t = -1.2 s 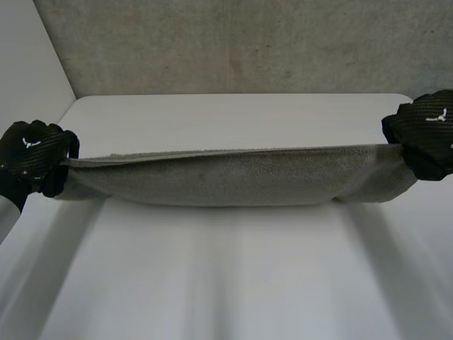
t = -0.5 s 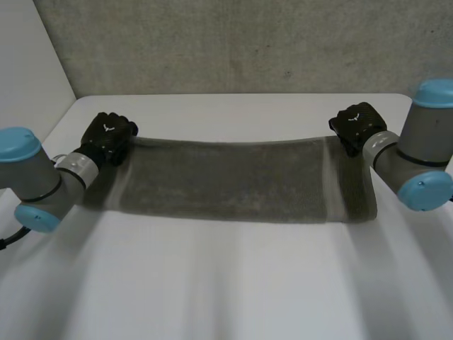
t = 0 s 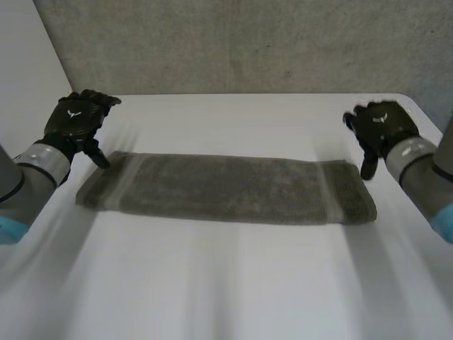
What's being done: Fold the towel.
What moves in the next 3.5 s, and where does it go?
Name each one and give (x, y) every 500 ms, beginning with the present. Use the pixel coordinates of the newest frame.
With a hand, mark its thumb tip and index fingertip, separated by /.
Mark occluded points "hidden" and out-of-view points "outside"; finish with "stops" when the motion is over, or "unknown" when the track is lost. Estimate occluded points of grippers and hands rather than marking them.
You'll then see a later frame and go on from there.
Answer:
gray towel: (229, 189) (261, 194) (298, 201) (258, 203) (269, 206) (260, 208) (253, 209) (253, 209)
left robot hand: (107, 166)/(120, 101) (124, 183)/(130, 113) (136, 193)/(140, 122) (166, 189)/(176, 117) (183, 181)/(194, 106) (191, 163)/(195, 85) (222, 224)/(227, 156) (167, 120)/(168, 73)
right robot hand: (365, 177)/(346, 121) (369, 170)/(349, 127) (370, 128)/(353, 101) (289, 203)/(260, 156) (300, 188)/(280, 154) (252, 211)/(230, 172) (275, 241)/(253, 188) (337, 145)/(332, 67)

